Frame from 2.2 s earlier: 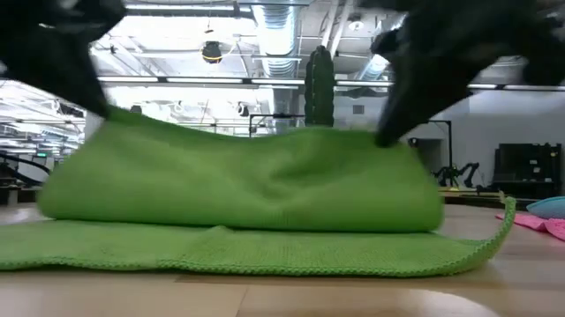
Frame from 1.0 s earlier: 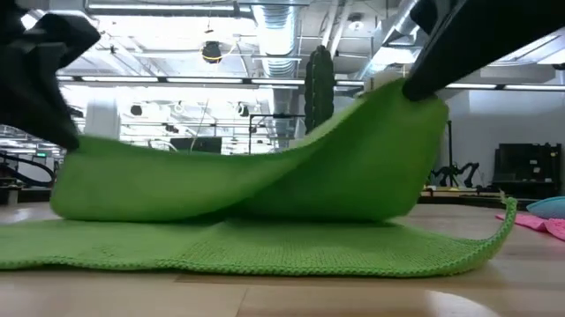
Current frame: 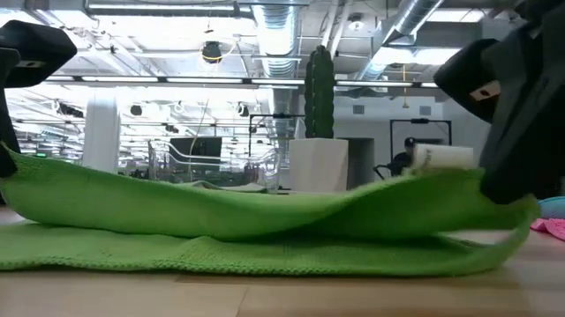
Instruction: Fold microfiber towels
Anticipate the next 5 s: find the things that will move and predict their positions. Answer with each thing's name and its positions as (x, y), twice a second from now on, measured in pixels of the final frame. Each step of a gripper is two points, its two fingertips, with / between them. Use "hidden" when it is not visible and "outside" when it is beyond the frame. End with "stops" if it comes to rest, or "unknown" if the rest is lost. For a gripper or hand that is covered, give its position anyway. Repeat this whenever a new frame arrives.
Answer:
green microfiber towel: (256, 225) (252, 229) (249, 233) (248, 233) (247, 233) (248, 233) (249, 233) (249, 233) (252, 234) (255, 234) (258, 234)
robot's left gripper: (15, 171)/(15, 171) outside outside outside outside outside outside (63, 104)/(54, 106) (54, 182)/(54, 182) (121, 127)/(121, 127) (152, 182)/(152, 182)
robot's right gripper: (485, 191)/(483, 191) (492, 205)/(488, 205) (518, 265)/(512, 263) (517, 265)/(510, 262) (516, 264)/(508, 261) (507, 263)/(500, 260) (540, 243)/(510, 234) (421, 89)/(403, 90) (425, 265)/(409, 256) (356, 89)/(354, 91) (336, 197)/(338, 196)

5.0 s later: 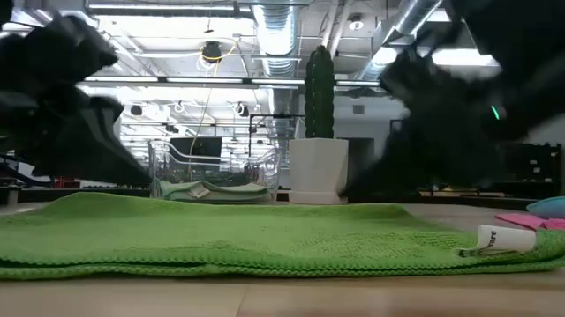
green microfiber towel: (258, 234) (260, 234) (254, 230) (256, 229) (255, 229) (256, 229) (263, 228) (271, 227) (269, 227) (269, 228) (237, 227)
robot's left gripper: (152, 182)/(152, 182) (130, 212)/(130, 212) (133, 208)/(133, 208) (144, 201)/(144, 201) (165, 174)/(165, 174) (161, 222)/(161, 222) (175, 217)/(175, 217) (188, 185)/(188, 185) (173, 181)/(173, 181) (103, 236)/(103, 236) (25, 250)/(25, 250)
robot's right gripper: (336, 197)/(338, 196) (349, 213)/(349, 213) (342, 204)/(342, 204) (342, 185)/(345, 183) (360, 191)/(361, 191) (370, 217)/(370, 217) (371, 161)/(372, 161) (373, 216)/(374, 216) (368, 156)/(369, 158) (385, 160)/(385, 161) (383, 158)/(383, 159)

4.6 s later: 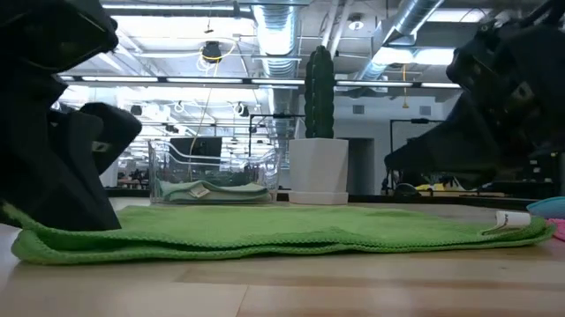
green microfiber towel: (269, 228) (230, 227) (221, 226) (226, 226) (251, 223) (256, 218) (234, 214) (214, 212) (203, 214) (198, 215) (193, 214)
robot's left gripper: (96, 257)/(96, 257) (46, 228)/(46, 228) (124, 115)/(124, 115) (187, 122)/(187, 122) (215, 152)/(215, 152) (224, 212)/(224, 212) stops
robot's right gripper: (386, 163)/(385, 164) (374, 161)/(374, 162) (397, 181)/(396, 184) (401, 227)/(401, 224) (405, 193)/(404, 193) (357, 167)/(357, 167) (308, 180)/(309, 180) (279, 156)/(280, 157) (263, 147)/(265, 147) (233, 158)/(235, 158) (233, 183)/(235, 184)

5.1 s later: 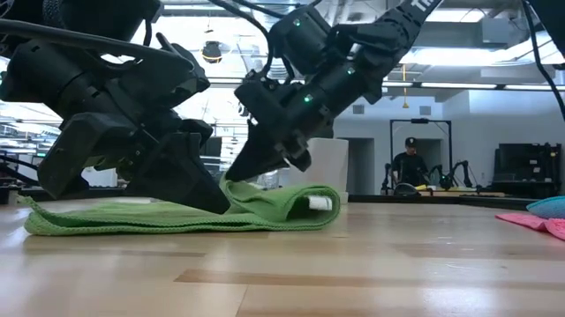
green microfiber towel: (192, 214) (192, 214) (192, 214) (192, 213) (192, 213) (192, 214) (187, 212) (171, 207) stops
robot's left gripper: (225, 209)/(225, 209) (225, 209)/(225, 209) (223, 198)/(223, 198) (186, 131)/(186, 131) (178, 167)/(178, 167) (177, 168)/(177, 168) (178, 167)/(178, 167) (179, 165)/(179, 165) (183, 189)/(183, 189) (196, 196)/(196, 196) (198, 213)/(198, 213)
robot's right gripper: (227, 177)/(229, 178) (225, 183)/(228, 185) (209, 168)/(220, 175) (262, 150)/(263, 153) (302, 186)/(290, 177) (314, 205)/(298, 189) (301, 202)/(296, 195) (261, 168)/(260, 166) (262, 172)/(259, 170) (258, 170)/(253, 165) (256, 170)/(253, 168)

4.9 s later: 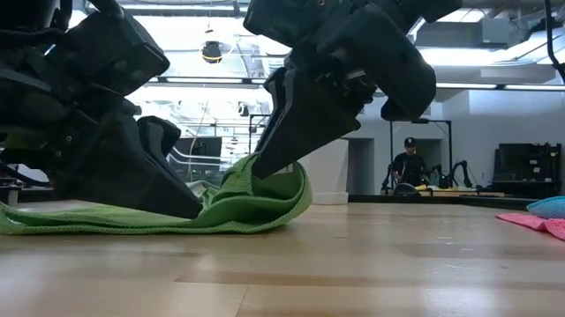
green microfiber towel: (168, 209) (168, 208) (168, 208) (166, 206) (163, 203) (162, 200) (161, 201) (160, 203) (162, 204) (160, 203) (153, 212)
robot's left gripper: (199, 212)/(199, 212) (199, 213)/(199, 213) (193, 222)/(193, 222) (193, 223)/(193, 223) (192, 225)/(192, 225) (194, 222)/(194, 222) (217, 188)/(217, 188) (177, 222)/(177, 222) (219, 176)/(219, 176) (204, 198)/(204, 198) (200, 203)/(200, 203)
robot's right gripper: (258, 171)/(254, 167) (253, 170)/(252, 169) (249, 168)/(249, 167) (234, 158)/(236, 159) (222, 140)/(226, 144) (204, 124)/(210, 129) (209, 126)/(214, 131) (211, 131)/(217, 135) (209, 125)/(214, 130) (203, 111)/(209, 117) (169, 144)/(178, 150)

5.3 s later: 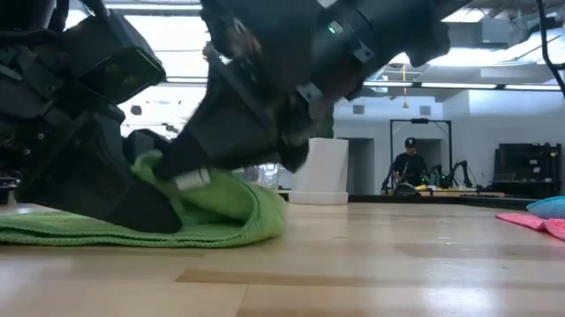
robot's left gripper: (177, 230)/(177, 230) (165, 236)/(165, 236) (156, 115)/(156, 115) (125, 97)/(125, 97) (134, 143)/(134, 143) (138, 214)/(138, 214) (133, 220)/(133, 220) (132, 221)/(132, 221) (132, 222)/(132, 222) (132, 222)/(132, 222) (121, 195)/(121, 195)
robot's right gripper: (158, 168)/(167, 173) (151, 201)/(161, 204) (133, 197)/(155, 205) (110, 167)/(138, 181) (194, 98)/(201, 104) (212, 183)/(216, 180) (210, 185)/(212, 182) (213, 200)/(214, 198) (215, 189)/(215, 188) (215, 184)/(216, 183) (211, 168)/(214, 167)

